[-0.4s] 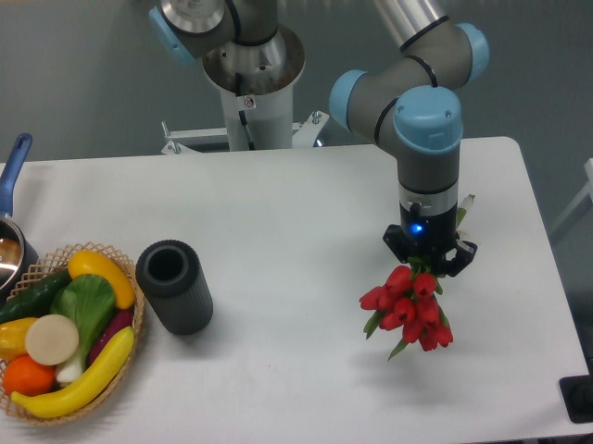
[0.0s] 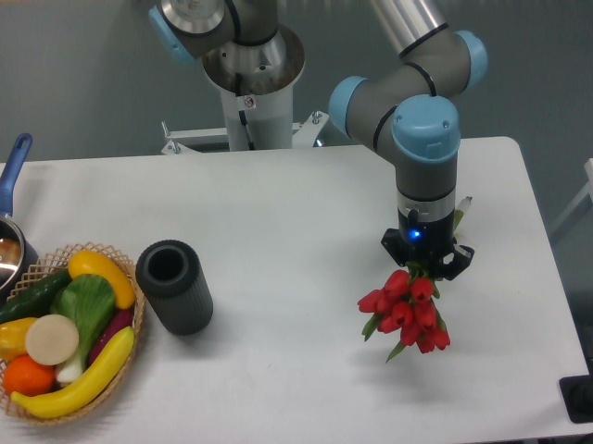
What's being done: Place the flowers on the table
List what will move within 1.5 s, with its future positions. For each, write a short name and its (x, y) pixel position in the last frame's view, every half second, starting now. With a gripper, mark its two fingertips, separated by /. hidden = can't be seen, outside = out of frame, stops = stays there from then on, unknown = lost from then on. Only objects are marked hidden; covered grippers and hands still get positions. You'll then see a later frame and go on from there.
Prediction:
red tulip bouquet: (415, 294) (405, 304) (403, 334) (408, 346)
gripper: (429, 283)/(427, 282) (420, 295)/(413, 293) (438, 308)/(388, 290) (448, 293)/(396, 277)

